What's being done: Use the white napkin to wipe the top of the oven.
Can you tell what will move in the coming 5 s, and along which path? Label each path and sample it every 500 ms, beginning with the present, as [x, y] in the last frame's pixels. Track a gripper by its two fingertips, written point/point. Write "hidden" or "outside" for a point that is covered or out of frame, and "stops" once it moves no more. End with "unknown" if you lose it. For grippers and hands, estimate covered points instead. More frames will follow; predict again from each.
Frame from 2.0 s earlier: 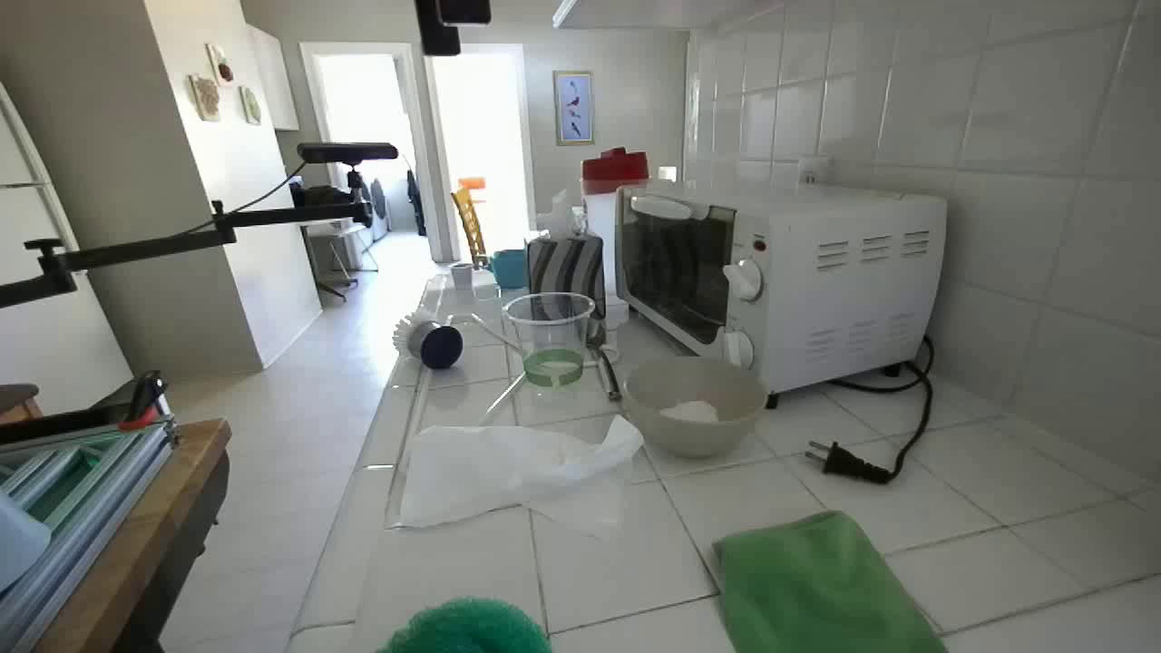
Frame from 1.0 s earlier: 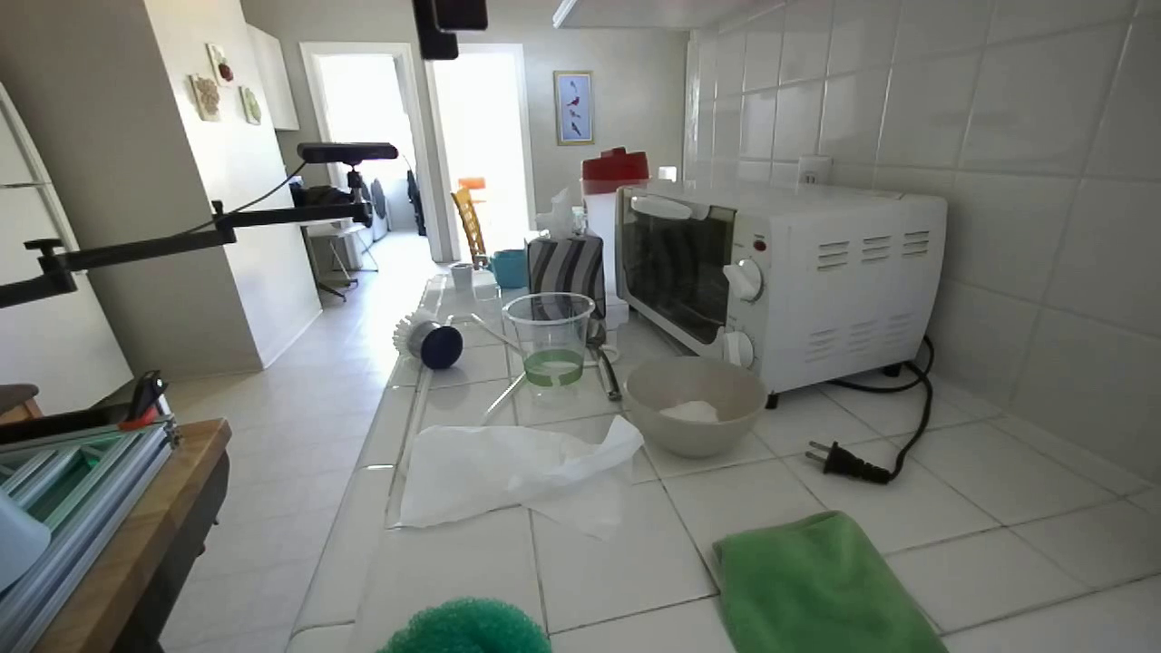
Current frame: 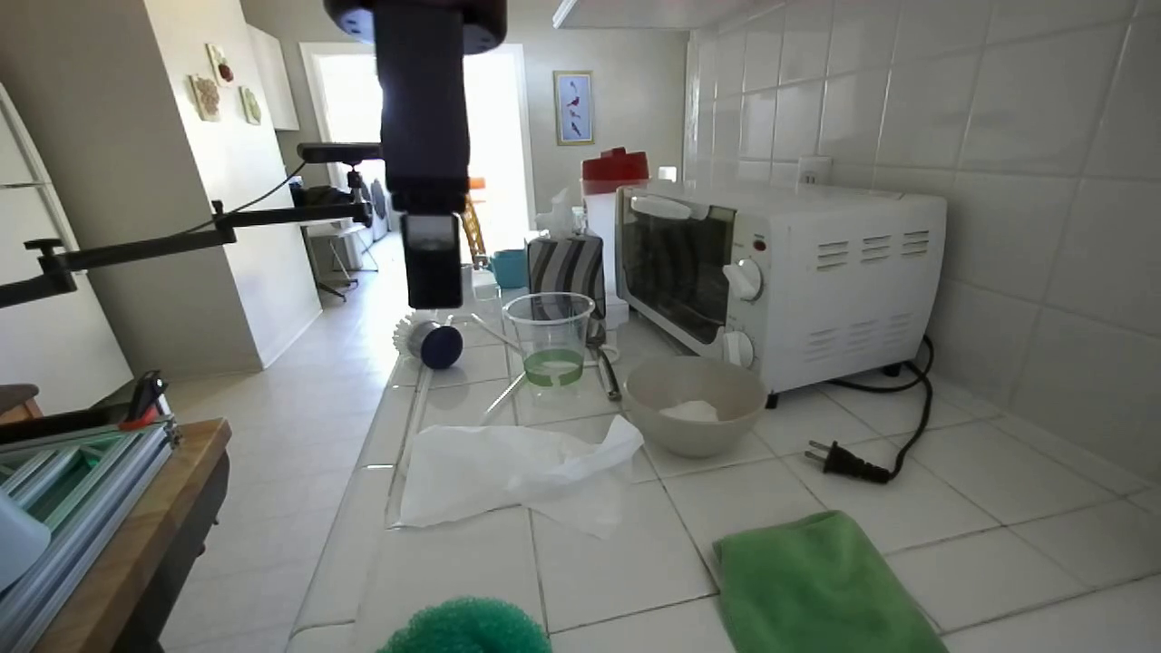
gripper: [435, 307]/[433, 278] [442, 334]/[447, 299] [517, 398]/[513, 353] [550, 386]/[537, 344] [589, 379]/[563, 343] [577, 406]/[557, 358] [592, 433]/[567, 382] [588, 438]/[564, 386] [552, 473]/[528, 422] [543, 491]/[522, 439] [537, 485]/[528, 463]

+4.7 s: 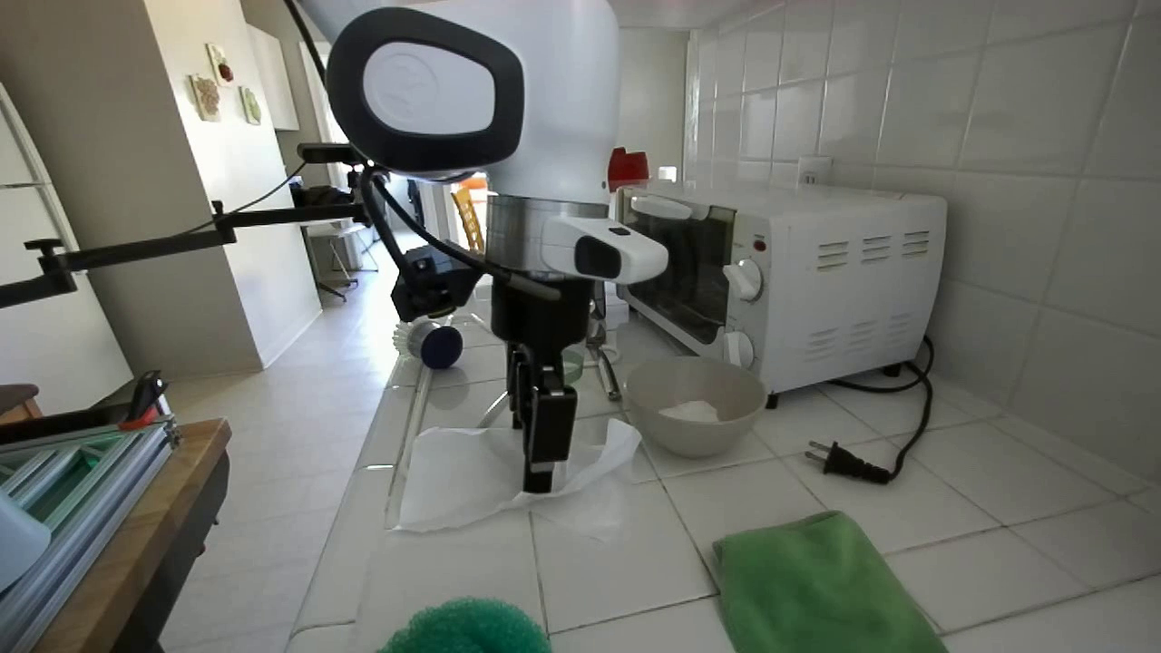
white paper napkin: [521, 477] [524, 474] [541, 396] [559, 312] [577, 229] [709, 157] [725, 158] [733, 163] [740, 169] [738, 178] [761, 186]
gripper: [539, 493]/[524, 453] [536, 474]/[534, 467] [533, 453]/[532, 453] [496, 326]/[495, 326] [571, 215]/[570, 215] [699, 139]/[698, 139] [744, 134]/[743, 135] [743, 139]/[742, 140] [732, 154]/[731, 155] [732, 164]/[731, 164] [753, 176]/[752, 177]

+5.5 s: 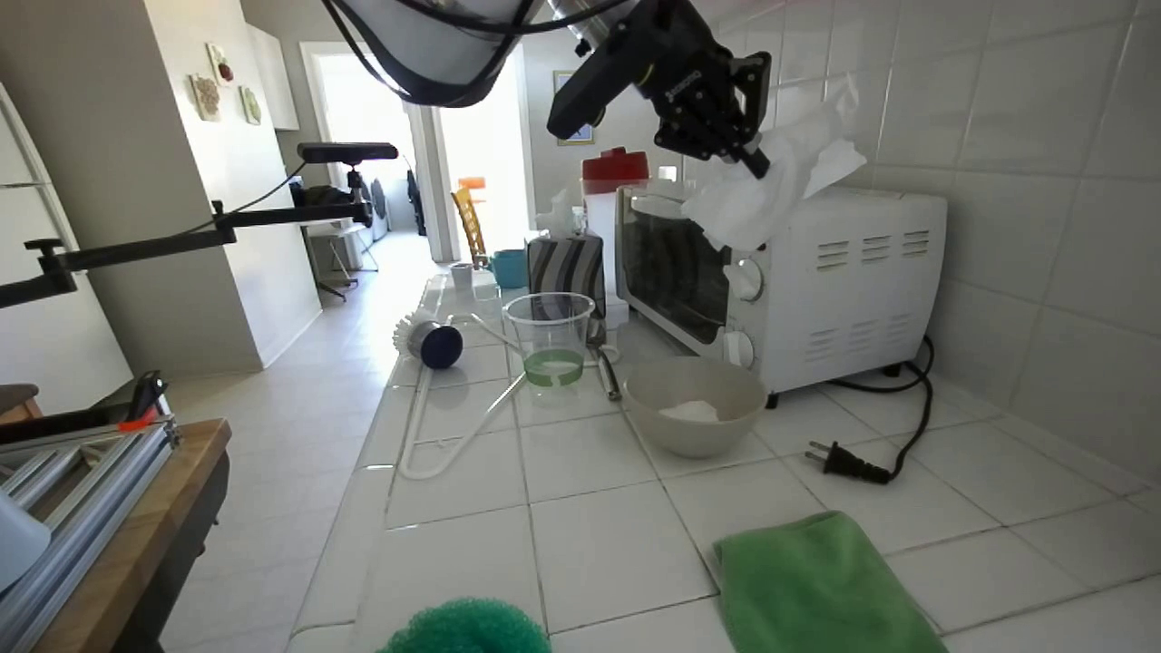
white paper napkin: [771, 178] [768, 176] [773, 174] [768, 171] [746, 170] [735, 171] [745, 172] [754, 174] [766, 175] [744, 174] [708, 172]
gripper: [762, 172]/[761, 173] [757, 175]/[756, 176] [772, 183]/[771, 183] [755, 183]/[754, 184] [735, 181]/[734, 181] [719, 186]/[719, 187] [704, 185]/[704, 186] [724, 187]/[724, 188] [763, 194]/[761, 194] [739, 190]/[738, 191] [692, 185]/[691, 186]

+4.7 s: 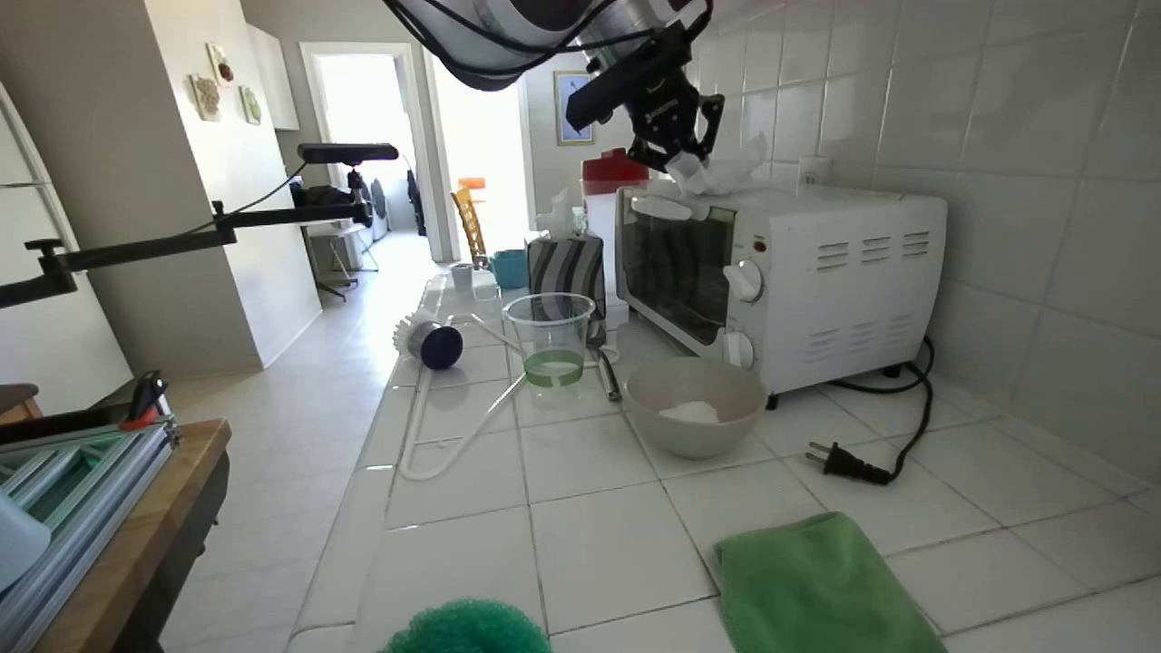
white paper napkin: [715, 172] [707, 173] [753, 185] [736, 181] [719, 177] [705, 174] [698, 175] [691, 176] [689, 176] [748, 186] [729, 185]
gripper: [707, 187]/[706, 187] [703, 187]/[702, 187] [746, 198]/[745, 199] [720, 195]/[719, 195] [689, 187]/[688, 187] [727, 192]/[726, 193] [762, 202]/[761, 203] [712, 192]/[710, 193] [683, 187]/[682, 188] [746, 198]/[745, 198] [728, 196]/[727, 196]

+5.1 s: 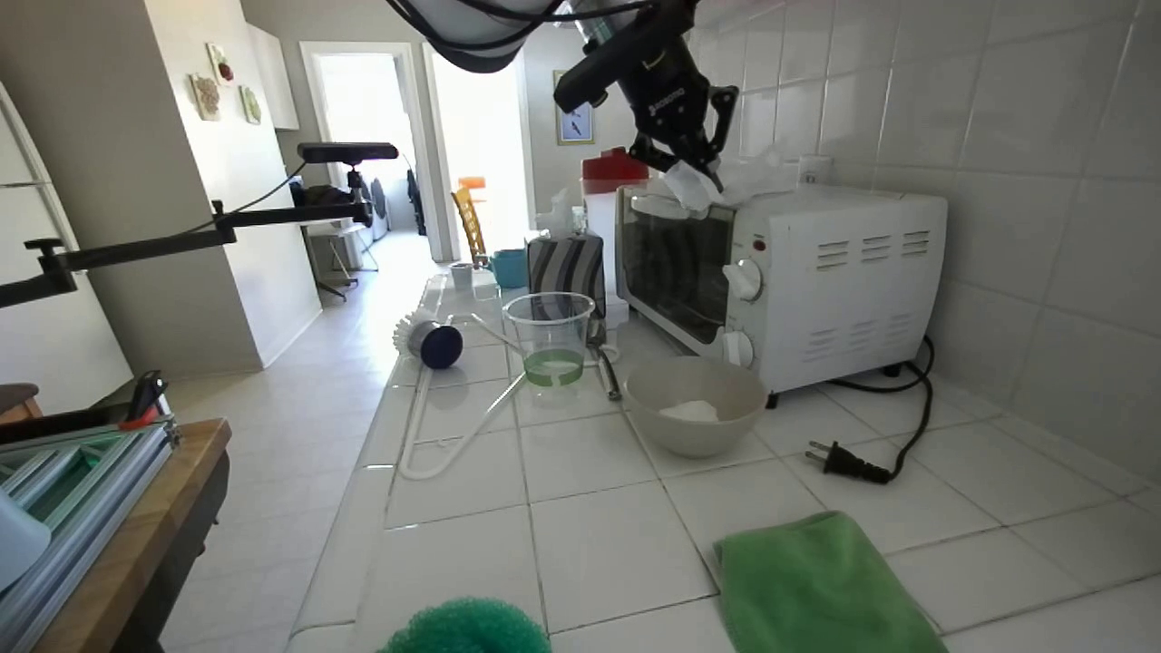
white paper napkin: [726, 185] [698, 187] [671, 188] [610, 173] [561, 174] [545, 180] [517, 194] [482, 205] [447, 212] [393, 234] [369, 269]
gripper: [718, 194]/[717, 194] [684, 188]/[683, 188] [676, 187]/[675, 187] [611, 167]/[610, 168] [553, 169]/[552, 169] [546, 171]/[545, 171] [514, 192]/[513, 192] [503, 192]/[503, 192] [468, 197]/[468, 197] [383, 220]/[384, 220] [376, 250]/[377, 250]

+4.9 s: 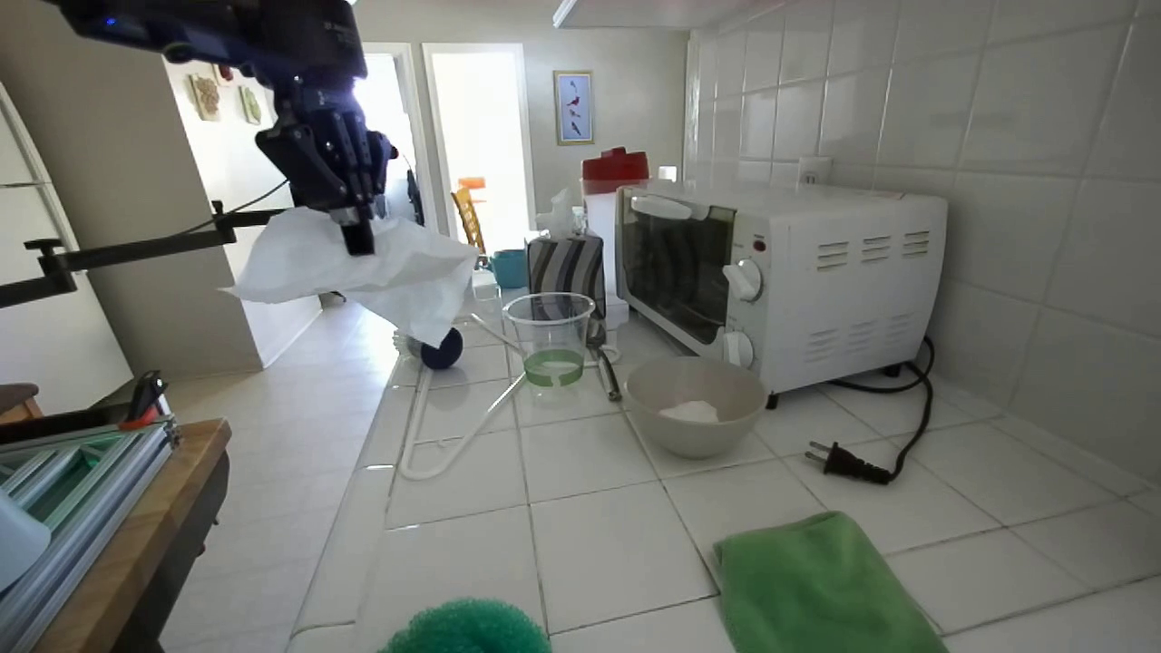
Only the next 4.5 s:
white paper napkin: [359, 268] [429, 275] [475, 314] [513, 344] [534, 371] [532, 448] [528, 486] stops
gripper: [366, 252]/[367, 251] [429, 258]/[430, 258] [473, 294]/[473, 293] [517, 328]/[518, 328] [529, 341]/[529, 340] [528, 345]/[535, 319] [527, 296]/[532, 263] [491, 181]/[484, 149] [416, 193]/[428, 160] [396, 186]/[423, 174]

